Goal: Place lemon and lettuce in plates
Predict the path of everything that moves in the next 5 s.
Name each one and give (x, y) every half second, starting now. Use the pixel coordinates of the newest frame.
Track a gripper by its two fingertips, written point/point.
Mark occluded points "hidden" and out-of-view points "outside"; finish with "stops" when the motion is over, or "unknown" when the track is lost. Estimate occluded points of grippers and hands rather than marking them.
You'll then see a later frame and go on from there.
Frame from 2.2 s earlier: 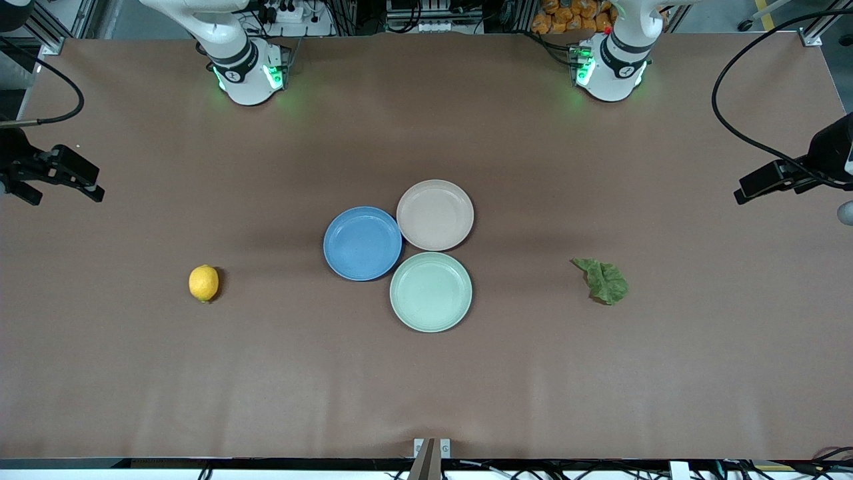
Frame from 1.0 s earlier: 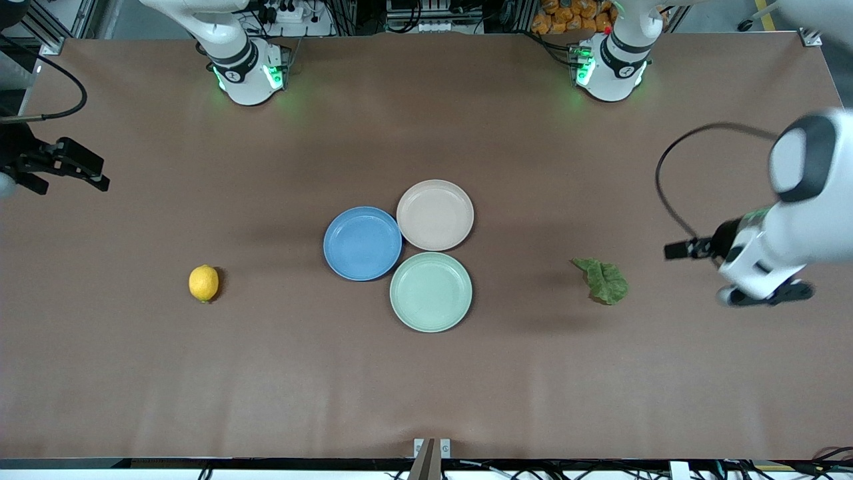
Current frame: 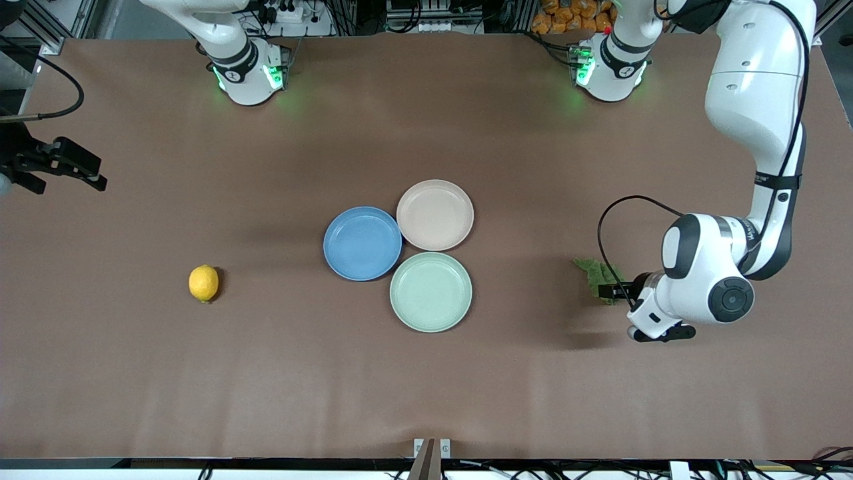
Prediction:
green lettuce leaf: (604, 280) (604, 280) (604, 280) (602, 279) (600, 277) (600, 278) (601, 278) (602, 278) (602, 279) (602, 279) (559, 260)
robot's left gripper: (603, 290)/(639, 287) (597, 289)/(631, 286) (591, 290)/(625, 287) (589, 290)/(621, 286) (597, 289)/(608, 287) (605, 292)/(606, 292) (608, 290)/(609, 290) (608, 290)/(609, 290) (608, 290)/(609, 290) (608, 290)/(609, 290) (557, 278)/(558, 277)
robot's right gripper: (46, 188)/(103, 186) (51, 190)/(107, 187) (52, 191)/(109, 188) (51, 192)/(107, 188) (49, 192)/(105, 189) (42, 192)/(98, 189) (39, 190)/(96, 188) (45, 191)/(101, 188) (71, 198)/(124, 198) (74, 199)/(128, 199) (90, 212)/(141, 212)

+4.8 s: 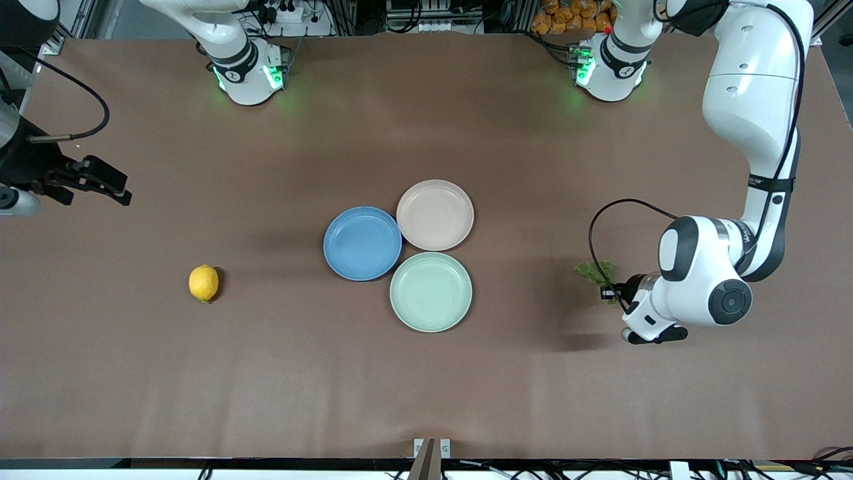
yellow lemon: (204, 283) (204, 283) (204, 283) (204, 283) (204, 283) (202, 283) (199, 283) (196, 284) (225, 277) (283, 265) (333, 250)
green lettuce leaf: (602, 279) (500, 236) (507, 243) (475, 225) (450, 212) (440, 209) stops
robot's left gripper: (608, 290)/(608, 290) (502, 250)/(503, 250) (515, 256)/(516, 256) (493, 243)/(494, 243) (449, 218)/(450, 218) (451, 219)/(453, 219) (442, 213)/(443, 212) (437, 214)/(439, 213) (432, 226)/(455, 216) (461, 249)/(495, 234) (533, 250)/(574, 239)
robot's right gripper: (74, 199)/(127, 200) (124, 242)/(169, 244) (158, 270)/(198, 271) (170, 277)/(208, 278) (170, 283)/(209, 283) (177, 289)/(214, 288) (178, 287)/(213, 286) (185, 288)/(208, 287) (191, 284)/(216, 285) (266, 274)/(289, 278) (324, 243)/(347, 248)

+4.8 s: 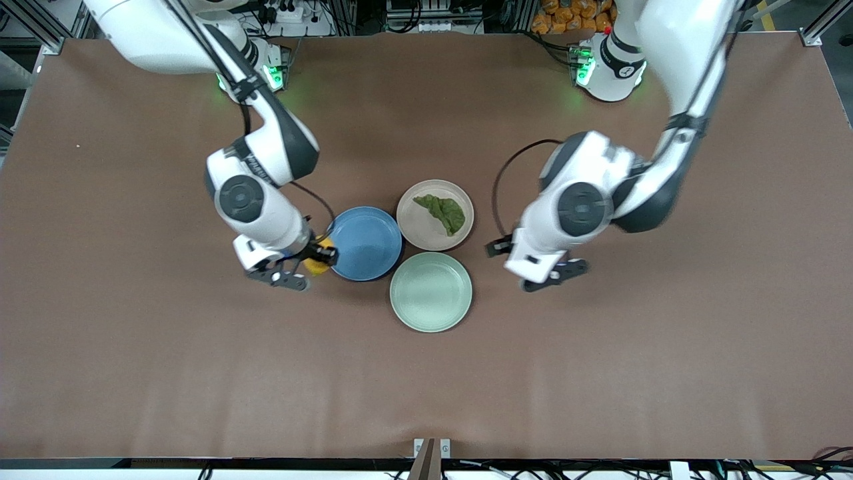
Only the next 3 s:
yellow lemon: (317, 257) (355, 240) (363, 240) stops
robot's left gripper: (496, 250)/(534, 237) (584, 252)/(627, 240) (640, 236)/(685, 222) (697, 237)/(745, 226) (732, 223)/(782, 210) (738, 207)/(790, 194) (737, 209)/(788, 195)
robot's right gripper: (306, 256)/(329, 261) (343, 238)/(365, 243) (350, 239)/(373, 245) (330, 246)/(364, 257) (269, 227)/(310, 238) (178, 204)/(228, 212) (64, 193)/(119, 198)

